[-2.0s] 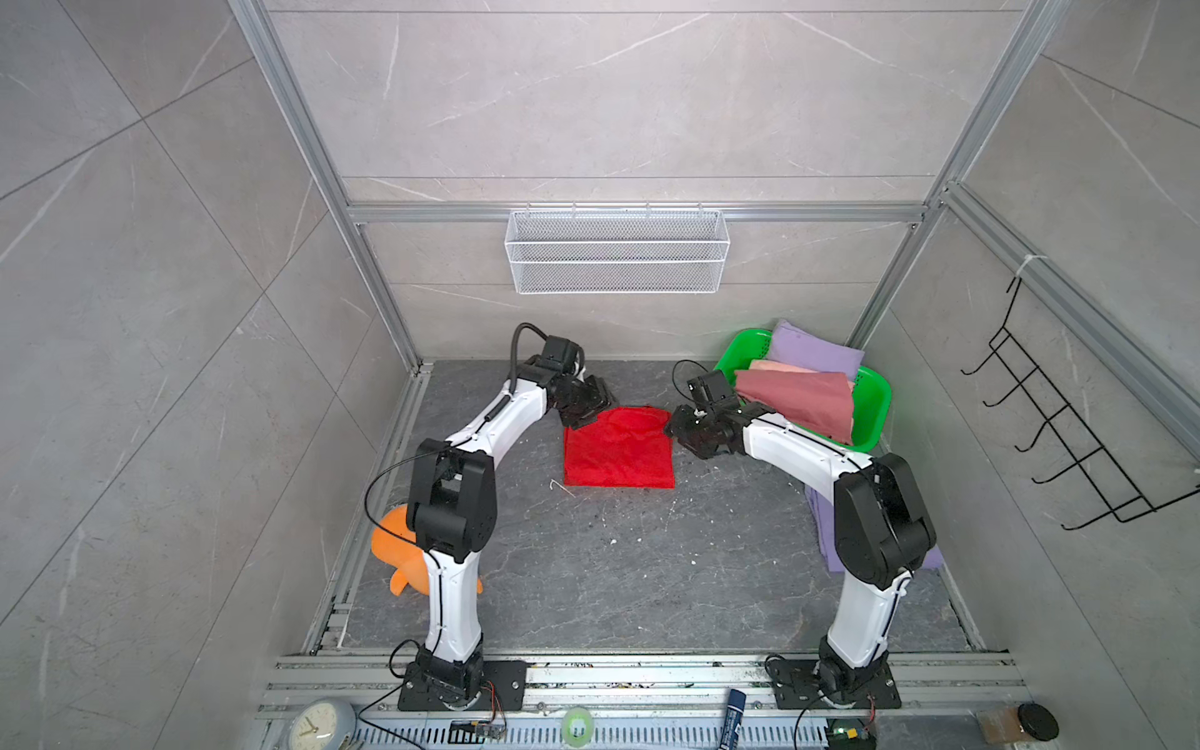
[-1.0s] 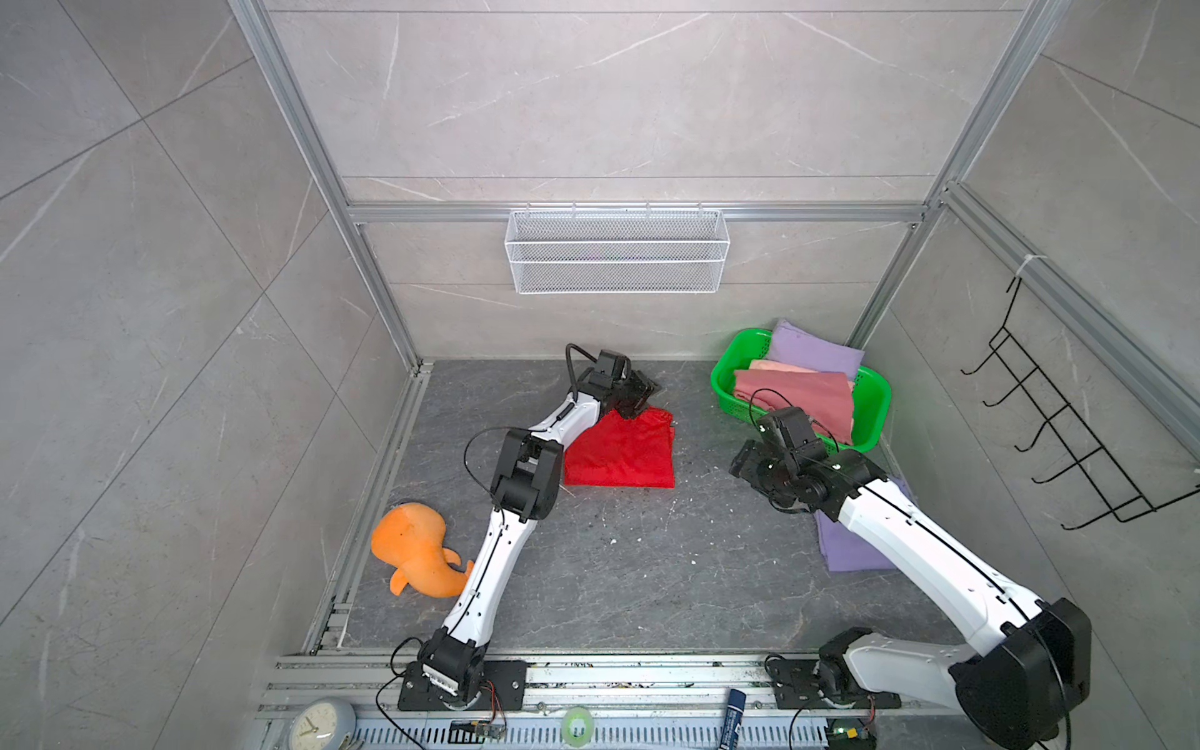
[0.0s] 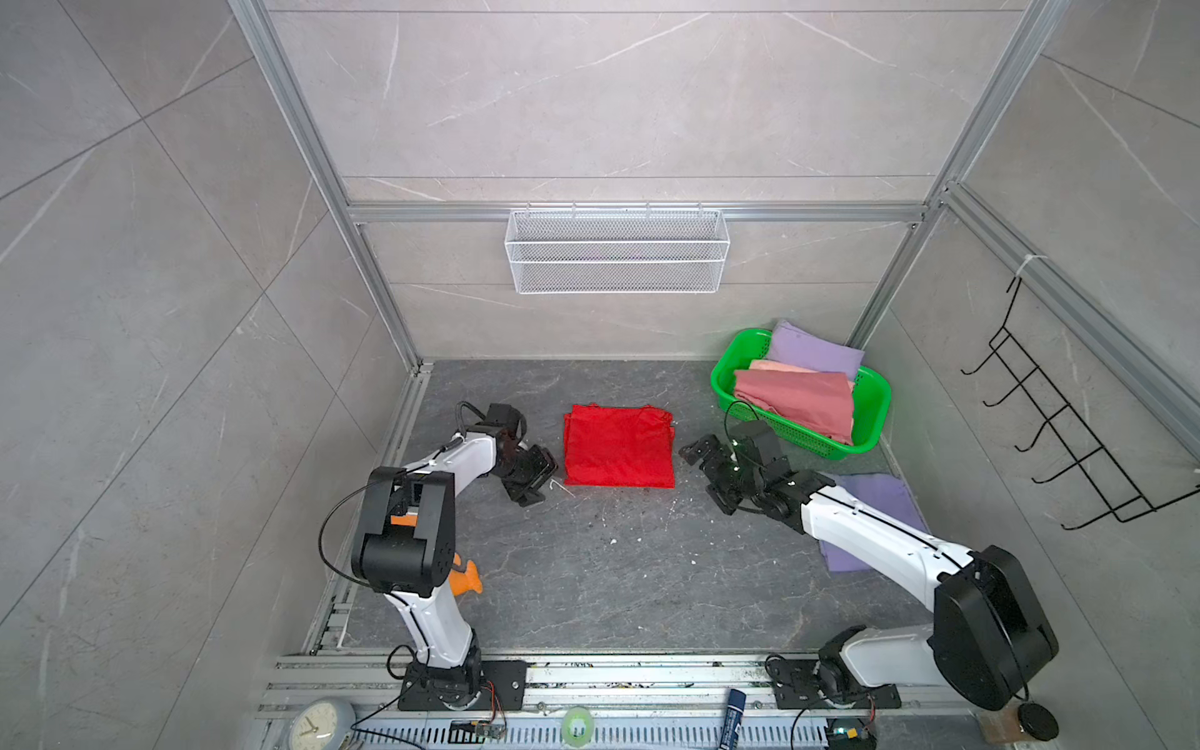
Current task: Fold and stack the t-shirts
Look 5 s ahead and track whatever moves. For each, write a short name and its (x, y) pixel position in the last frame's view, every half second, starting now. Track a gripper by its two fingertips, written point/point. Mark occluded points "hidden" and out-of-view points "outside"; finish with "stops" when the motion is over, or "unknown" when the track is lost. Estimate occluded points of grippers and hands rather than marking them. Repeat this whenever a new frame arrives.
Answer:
red t-shirt: (619, 446) (619, 446) (619, 446) (635, 444) (646, 449) (645, 466) (683, 499) (770, 512) (831, 487) (855, 471) (857, 465)
robot's left gripper: (546, 497)/(565, 476) (561, 488)/(576, 467) (572, 482)/(575, 477) (604, 475)/(605, 474) (628, 482)/(629, 481) (616, 503)/(629, 488) (567, 476)/(589, 453) (569, 474)/(591, 453) (579, 471)/(599, 449) stops
robot's right gripper: (681, 451)/(705, 486) (678, 472)/(702, 508) (674, 465)/(695, 502) (658, 469)/(673, 507) (649, 456)/(656, 493) (652, 477)/(654, 481) (705, 495)/(707, 498) (797, 501)/(800, 504) (868, 451)/(871, 454) (877, 444)/(879, 448) (888, 464)/(889, 468)

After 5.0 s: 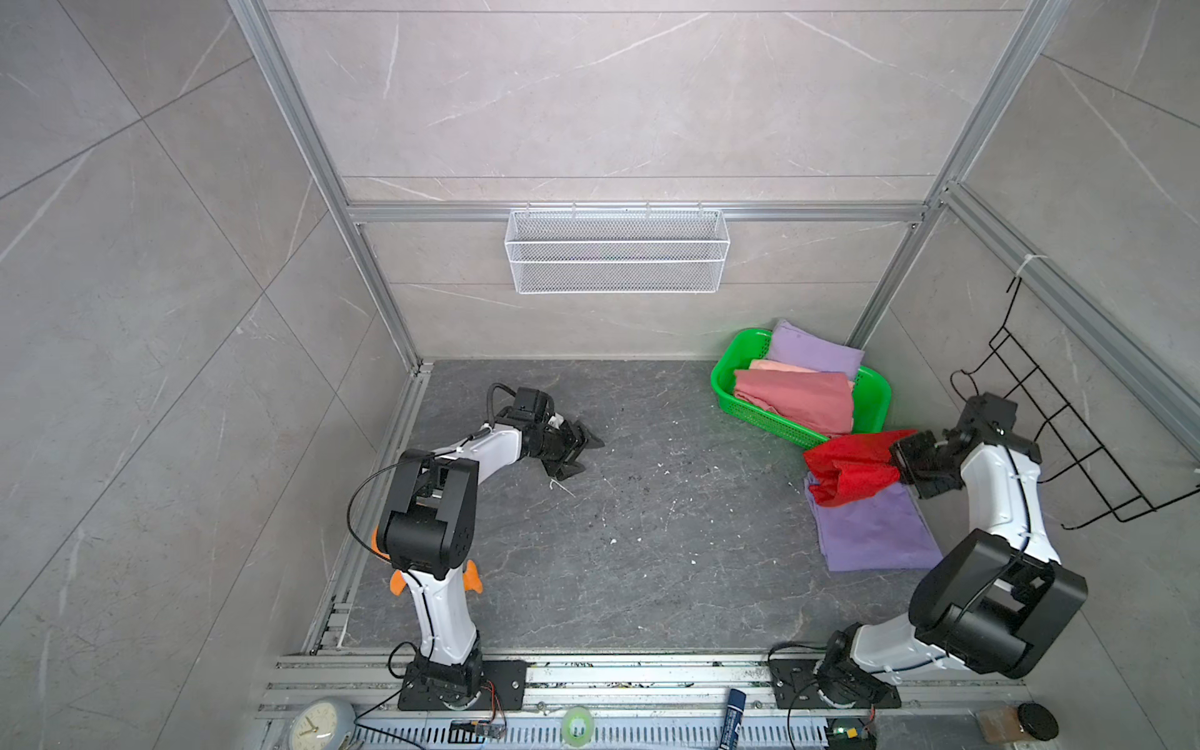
red t-shirt: (857, 465) (861, 510) (883, 471) (872, 496) (870, 519) (874, 525) (876, 510) (870, 503) (870, 504) (874, 510) (877, 522)
robot's left gripper: (587, 467)/(604, 445) (594, 472)/(612, 450) (600, 465)/(618, 444) (617, 475)/(636, 455) (617, 475)/(636, 454) (624, 460)/(642, 439) stops
robot's right gripper: (888, 464)/(889, 468) (886, 526)/(890, 535) (910, 453)/(911, 457) (891, 494)/(899, 515) (900, 508)/(919, 544) (893, 520)/(921, 568) (892, 495)/(894, 502) (886, 467)/(887, 473) (861, 509)/(882, 557) (859, 532)/(887, 580) (879, 508)/(910, 557)

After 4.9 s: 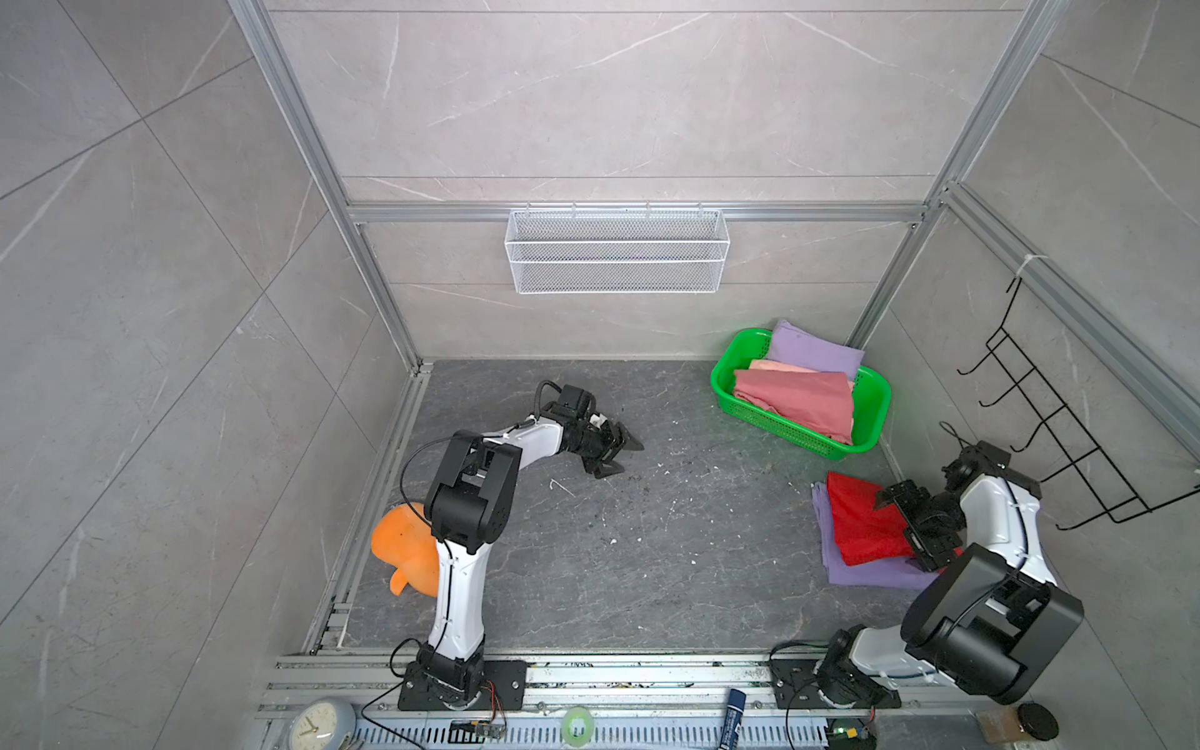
red t-shirt: (877, 521) (877, 525) (876, 527) (876, 527) (877, 530) (877, 532) (872, 527) (857, 516) stops
folded purple t-shirt: (877, 536) (879, 539) (879, 540) (879, 540) (879, 543) (879, 546) (873, 539) (855, 523) (847, 518) stops
robot's left gripper: (625, 469)/(643, 449) (631, 454)/(648, 434) (636, 446)/(653, 426) (638, 442)/(655, 423) (639, 439)/(656, 420) (715, 431)/(730, 416) (806, 467)/(825, 456) (812, 457)/(833, 449) (809, 484)/(832, 476) (802, 490)/(825, 481) (799, 489)/(823, 480)
robot's right gripper: (877, 511)/(907, 561) (859, 544)/(894, 593) (841, 536)/(866, 586) (853, 525)/(879, 577) (855, 529)/(880, 583) (849, 548)/(876, 601) (853, 545)/(880, 594) (826, 528)/(859, 570) (811, 523)/(844, 563) (824, 509)/(864, 548) (879, 517)/(921, 562)

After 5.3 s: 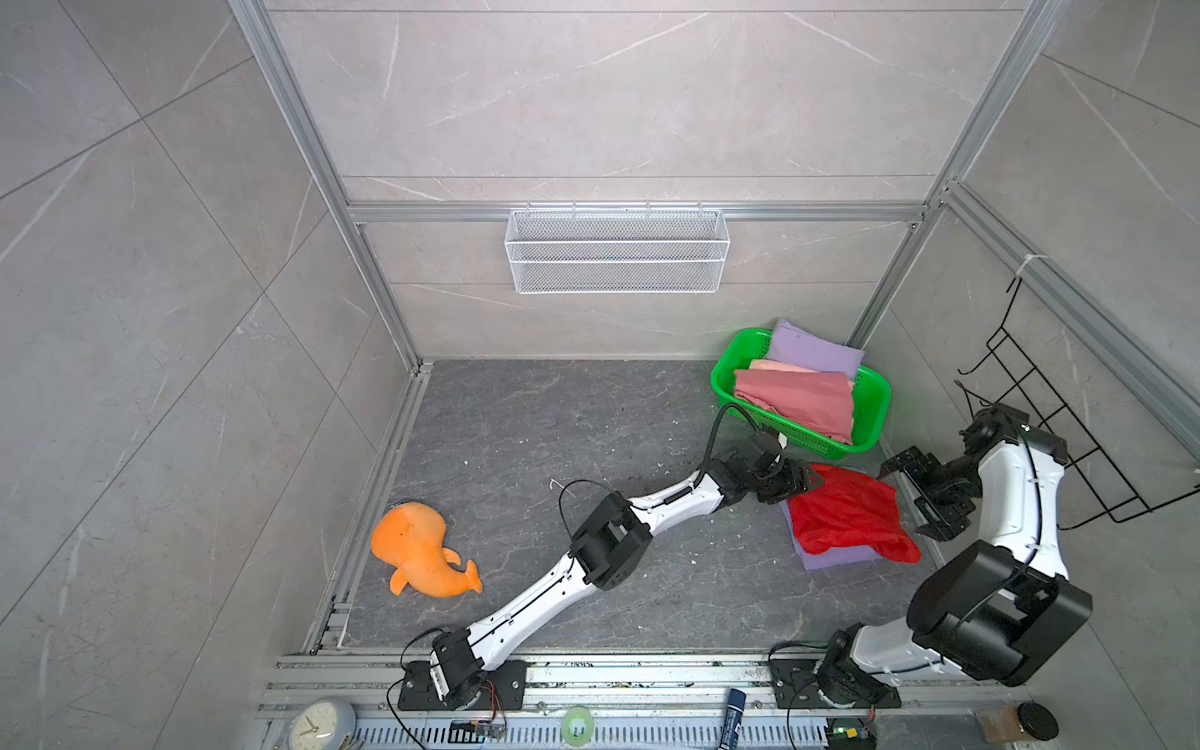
robot's left gripper: (799, 490)/(823, 481) (795, 485)/(818, 477) (788, 475)/(812, 467) (743, 431)/(766, 422) (603, 387)/(632, 375) (590, 359)/(618, 346) (557, 366)/(586, 352) (482, 392)/(514, 373) (454, 404)/(488, 384) (434, 455)/(478, 437) (429, 489)/(474, 473)
robot's right gripper: (879, 481)/(915, 529) (839, 486)/(861, 532) (830, 501)/(848, 545) (848, 458)/(870, 502) (838, 456)/(872, 496) (851, 496)/(888, 538) (845, 510)/(874, 554) (842, 442)/(875, 483) (838, 475)/(873, 517) (765, 413)/(812, 438) (761, 400)/(811, 421)

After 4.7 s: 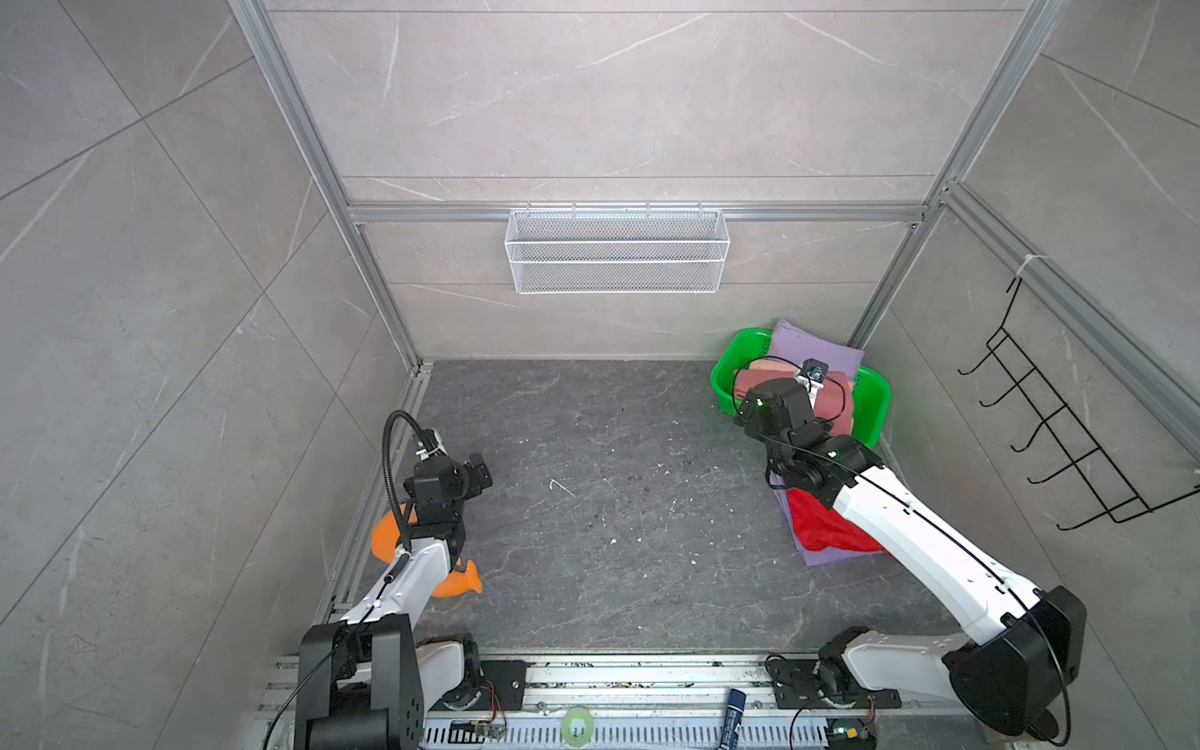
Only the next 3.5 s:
robot's right gripper: (753, 397)/(804, 418) (764, 406)/(815, 427) (790, 446)/(843, 462) (775, 462)/(824, 471) (763, 454)/(810, 459) stops

